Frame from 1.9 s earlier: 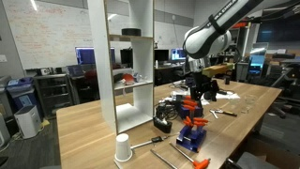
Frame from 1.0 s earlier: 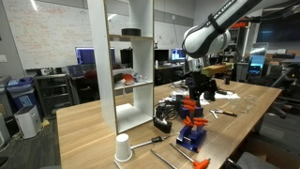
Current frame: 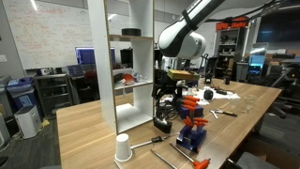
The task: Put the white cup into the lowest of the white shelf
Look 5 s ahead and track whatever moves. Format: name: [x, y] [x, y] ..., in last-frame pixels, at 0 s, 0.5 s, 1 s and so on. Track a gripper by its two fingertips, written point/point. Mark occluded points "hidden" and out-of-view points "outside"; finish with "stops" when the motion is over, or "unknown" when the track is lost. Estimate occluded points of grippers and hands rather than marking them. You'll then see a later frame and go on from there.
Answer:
white cup: [123, 148] [123, 148] [123, 148] [123, 148] [123, 148] [123, 148] [122, 146] [122, 144] [131, 131] [138, 115] [142, 106]
gripper: [174, 106]/[159, 107] [160, 114]/[144, 114] [149, 121]/[132, 121] [141, 129]/[124, 128] [132, 135]/[114, 135] [128, 142]/[111, 142] [126, 145]/[115, 145] [127, 142]/[117, 142] [133, 130]/[124, 131] [145, 113]/[137, 114] [145, 105]/[138, 106]

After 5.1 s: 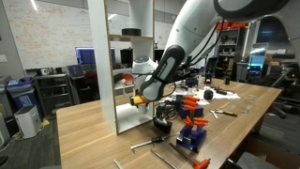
white cup: [142, 106] hidden hidden hidden hidden hidden hidden hidden hidden hidden [140, 115]
gripper: [146, 106]/[138, 108] [146, 116]/[139, 118] [144, 115]/[137, 117] [142, 115]/[135, 117] [140, 115]/[133, 117] [141, 114]/[135, 116] [142, 112]/[136, 114] [146, 115]/[135, 119] [147, 119]/[136, 123] [147, 117]/[137, 123] [144, 112]/[131, 118]

